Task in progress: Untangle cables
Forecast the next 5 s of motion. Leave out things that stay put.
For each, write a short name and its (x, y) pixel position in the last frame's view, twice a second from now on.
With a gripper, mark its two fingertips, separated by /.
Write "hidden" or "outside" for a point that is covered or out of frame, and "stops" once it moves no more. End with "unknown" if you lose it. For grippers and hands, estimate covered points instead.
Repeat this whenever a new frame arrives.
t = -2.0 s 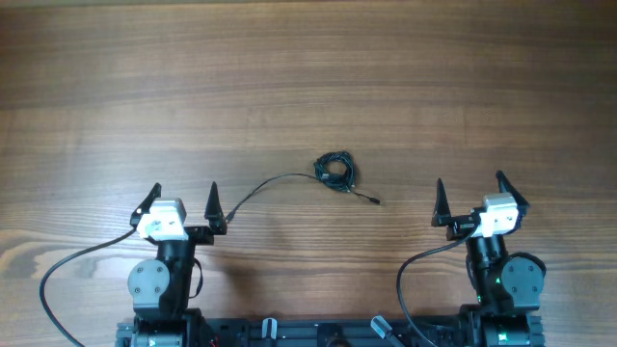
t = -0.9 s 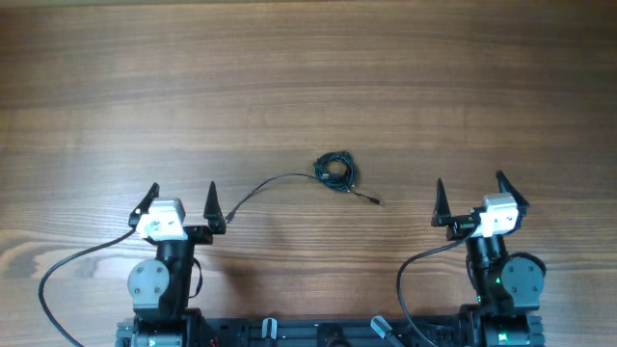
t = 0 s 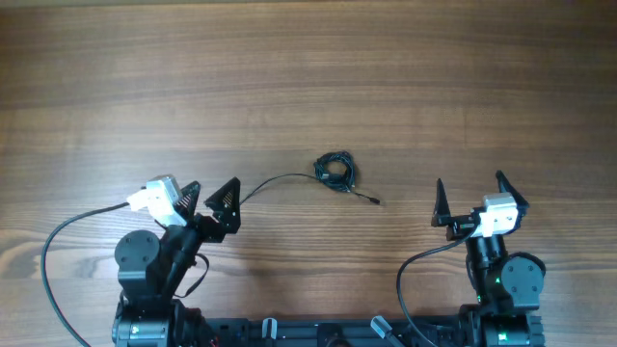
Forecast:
robot's left gripper: (199, 183)/(237, 180) (206, 185)/(240, 184) (203, 179)/(236, 179) (205, 156)/(236, 150) (228, 149)/(262, 143) (266, 149)/(302, 147) (271, 151)/(311, 151) (278, 161)/(318, 161) (281, 152)/(320, 153) (287, 140)/(327, 140) (309, 172)/(334, 184)

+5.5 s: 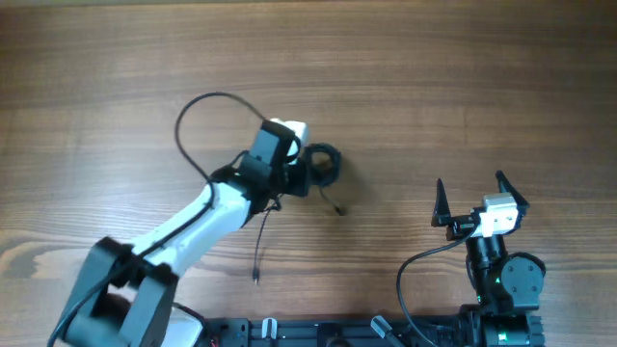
coiled black cable: (315, 175) (306, 179) (297, 183) (288, 187) (285, 189) (281, 191) (281, 191) (277, 190) (282, 181) (296, 168) (310, 179)
robot's left gripper: (308, 170)/(309, 170) (281, 188)/(281, 188) (282, 176)/(283, 176) (282, 178)/(282, 178) (273, 181)/(291, 178) (253, 173)/(297, 164) (242, 174)/(275, 158) (267, 164)/(268, 164) (257, 146)/(257, 146) (290, 144)/(291, 144) (310, 153)/(311, 153)
robot's right gripper: (440, 179)/(496, 172) (440, 180)/(496, 172) (440, 180)/(496, 172) (440, 180)/(496, 172) (440, 180)/(496, 172) (440, 179)/(496, 172) (440, 180)/(496, 172) (440, 179)/(496, 172) (440, 179)/(496, 172) (421, 182)/(438, 188) (331, 187)/(344, 177)

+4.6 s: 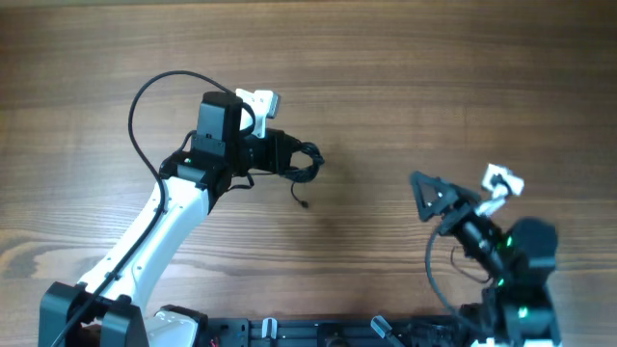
coiled black cable: (299, 166) (310, 181) (311, 184) (318, 168) (319, 162) (320, 166) (314, 190) (315, 205) (281, 177) (290, 167) (298, 164)
robot's left gripper: (294, 141)/(294, 141) (312, 156)/(312, 156) (312, 157)/(320, 158) (246, 170)/(263, 163) (275, 176)/(291, 172) (283, 161)/(301, 155) (280, 169)/(289, 187) (306, 185)/(309, 199) (276, 165)/(276, 166) (279, 155)/(280, 155) (305, 155)/(306, 155)
robot's right gripper: (412, 173)/(433, 178) (332, 181)/(344, 174) (335, 177)/(335, 177) (343, 159)/(343, 160) (341, 154)/(341, 155) (338, 157)/(338, 158) (330, 192)/(330, 192) (330, 195)/(330, 194) (329, 174)/(334, 168) (288, 183)/(296, 191) (298, 187)/(299, 190)

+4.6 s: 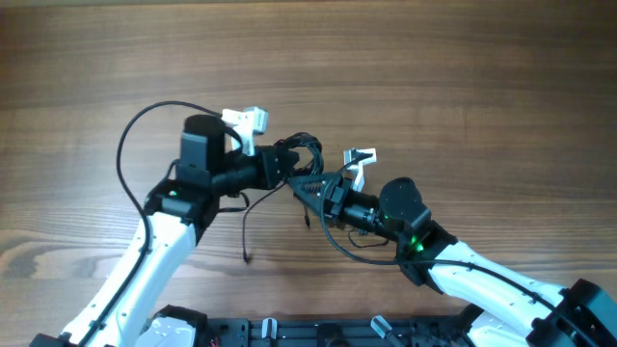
coiled black cable: (295, 166) (299, 164) (303, 161) (305, 156) (313, 161) (324, 168) (277, 143) (279, 145) (280, 138) (280, 130) (290, 140)
robot's left gripper: (294, 157)/(295, 157) (305, 155)/(306, 155) (303, 151)/(304, 152) (304, 145)/(305, 145) (296, 142)/(298, 142) (327, 166)/(328, 167) (272, 134)/(274, 134) (275, 135)/(276, 135) (275, 139)/(276, 139) (275, 120)/(276, 120) (275, 136)/(276, 136)
robot's right gripper: (290, 182)/(295, 191) (299, 186)/(300, 190) (308, 168)/(311, 182) (293, 184)/(297, 192) (316, 162)/(316, 162) (326, 153)/(328, 158) (306, 167)/(321, 170) (279, 202)/(298, 199) (283, 208)/(301, 199) (287, 207)/(299, 194) (305, 159)/(305, 159)

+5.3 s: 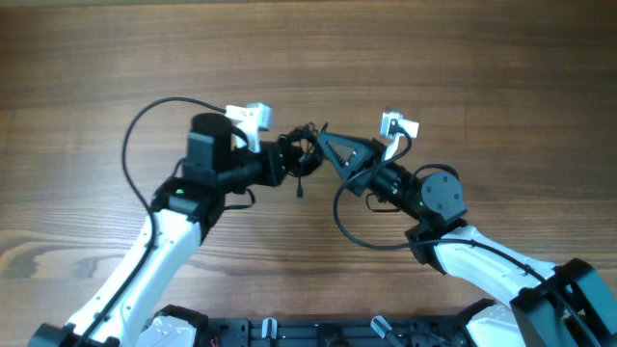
coiled black cable: (303, 152) (313, 164) (313, 165) (307, 159) (292, 150) (280, 141) (275, 138) (272, 136) (288, 144) (288, 144) (300, 149)
robot's left gripper: (298, 150)/(299, 151) (304, 166)/(305, 166) (306, 173)/(307, 172) (305, 159)/(306, 158) (282, 147)/(283, 147) (266, 138)/(267, 138) (284, 146)/(285, 146) (255, 136)/(256, 135) (280, 140)/(280, 140) (280, 140)/(281, 140) (283, 144)/(284, 144)
robot's right gripper: (321, 136)/(321, 136) (338, 115)/(338, 115) (347, 105)/(347, 105) (309, 158)/(309, 158) (328, 147)/(328, 147) (327, 154)/(327, 154) (316, 153)/(336, 149) (325, 155)/(353, 160) (343, 184)/(351, 177) (347, 188)/(347, 188) (353, 149)/(353, 149)

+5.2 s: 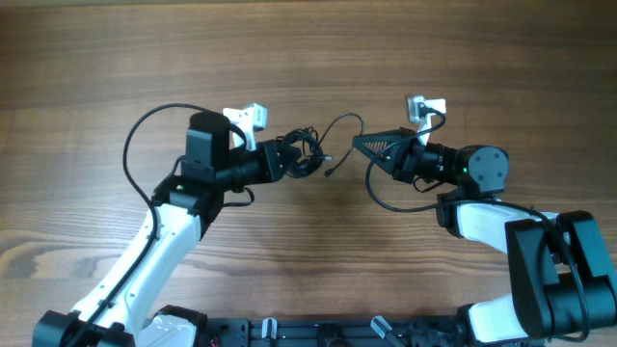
coiled black cable: (307, 152) (313, 157) (313, 159) (307, 158) (300, 155) (290, 143) (288, 131) (303, 140) (301, 142) (296, 142) (307, 146)
robot's left gripper: (297, 152)/(298, 152) (307, 160)/(308, 159) (306, 166)/(306, 166) (298, 164)/(299, 163) (297, 157)/(298, 156) (285, 135)/(286, 134) (278, 133)/(279, 133) (301, 143)/(301, 143) (298, 148)/(299, 148) (293, 144)/(294, 144) (302, 151)/(303, 151)
robot's right gripper: (354, 141)/(354, 141) (343, 133)/(343, 133) (351, 116)/(351, 116) (342, 111)/(342, 110) (314, 143)/(314, 144) (317, 145)/(333, 147) (309, 159)/(310, 158) (302, 160)/(307, 165) (306, 159)/(307, 164) (304, 163)/(306, 176) (308, 156)/(309, 164)

